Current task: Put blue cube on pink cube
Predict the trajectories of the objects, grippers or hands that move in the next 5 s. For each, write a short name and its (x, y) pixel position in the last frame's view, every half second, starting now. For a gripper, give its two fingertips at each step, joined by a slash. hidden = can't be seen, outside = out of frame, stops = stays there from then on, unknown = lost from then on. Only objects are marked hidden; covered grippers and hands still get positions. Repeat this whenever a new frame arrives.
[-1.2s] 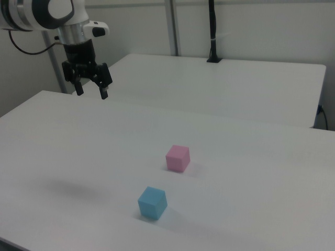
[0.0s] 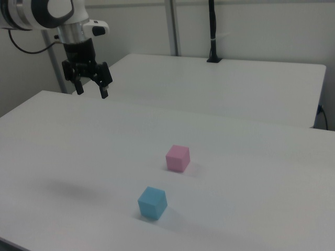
blue cube: (152, 203) (152, 203) (152, 203) (152, 203) (152, 203) (151, 198) (144, 172) (136, 145) (134, 125) (149, 128) (165, 130)
gripper: (105, 98)/(83, 94) (94, 103)/(71, 100) (126, 125)/(101, 122) (152, 168)/(126, 163) (159, 202)/(134, 196) (166, 206)/(142, 200) (164, 210)/(149, 205) (151, 176)/(134, 173) (142, 127)/(125, 125) (156, 118)/(141, 116) (174, 135)/(160, 133)

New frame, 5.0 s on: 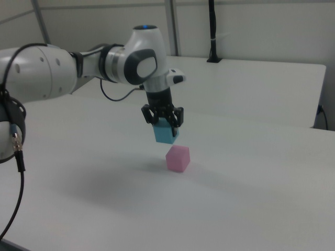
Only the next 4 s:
blue cube: (166, 130) (173, 139) (176, 143) (178, 144) (181, 144) stops
gripper: (175, 136)/(161, 135) (182, 145)/(168, 143) (184, 148)/(170, 145) (189, 146)/(169, 143) (190, 148)/(167, 145) (190, 141)/(167, 138) (175, 119)/(150, 116) (141, 99)/(119, 96) (115, 92)/(94, 89)

